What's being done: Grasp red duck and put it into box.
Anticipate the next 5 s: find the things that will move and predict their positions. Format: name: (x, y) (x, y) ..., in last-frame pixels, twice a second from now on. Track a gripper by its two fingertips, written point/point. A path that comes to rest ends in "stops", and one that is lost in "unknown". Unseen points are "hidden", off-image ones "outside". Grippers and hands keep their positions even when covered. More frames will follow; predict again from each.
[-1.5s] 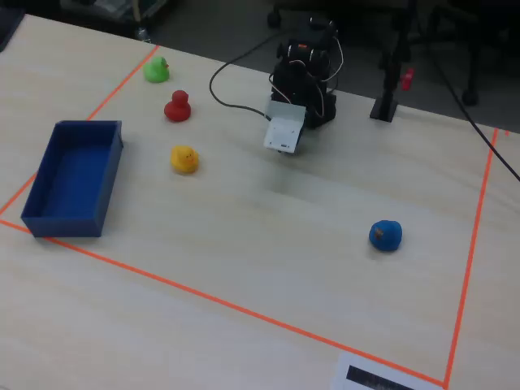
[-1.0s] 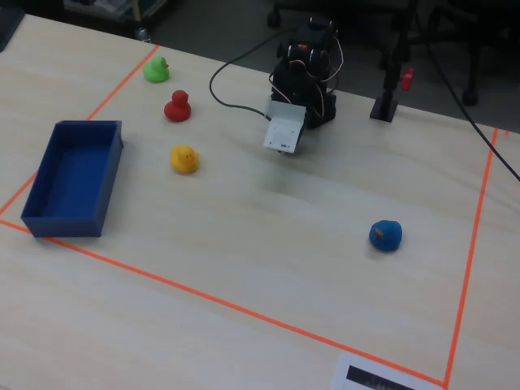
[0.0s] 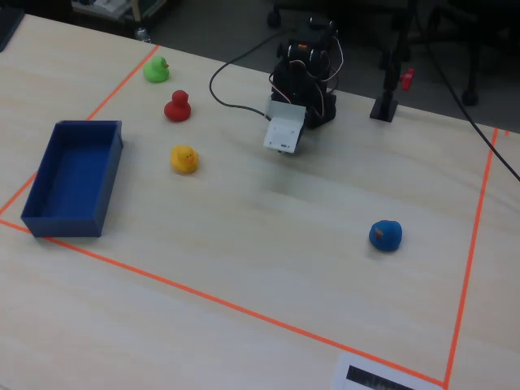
gripper: (283, 154)/(283, 154) (283, 154)/(283, 154) (283, 154)/(283, 154) (283, 154)/(285, 155) (280, 155)/(280, 155) (245, 121)/(247, 122) (166, 78)/(169, 86) (162, 77)/(163, 90) (174, 92)/(177, 108) (168, 95)/(170, 111) (175, 92)/(176, 107)

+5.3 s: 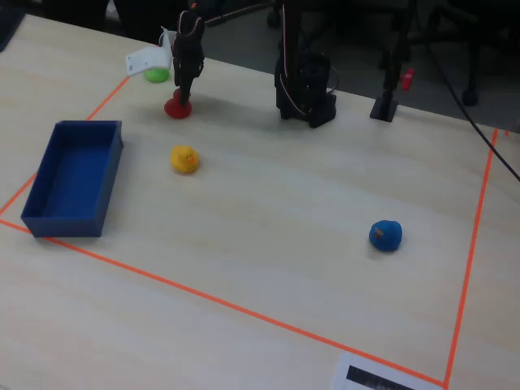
red rubber duck: (178, 105) (178, 105) (176, 104) (169, 99) (137, 115) (99, 137) (75, 155) (73, 170) stops
gripper: (177, 89)/(179, 104) (180, 93)/(183, 108) (178, 94)/(180, 109) (174, 94)/(174, 98) (134, 78)/(133, 81) (81, 120)/(81, 123) (75, 153)/(76, 157) (79, 155)/(80, 166) (77, 118)/(74, 126) (183, 115)/(183, 115) (261, 122)/(261, 122)

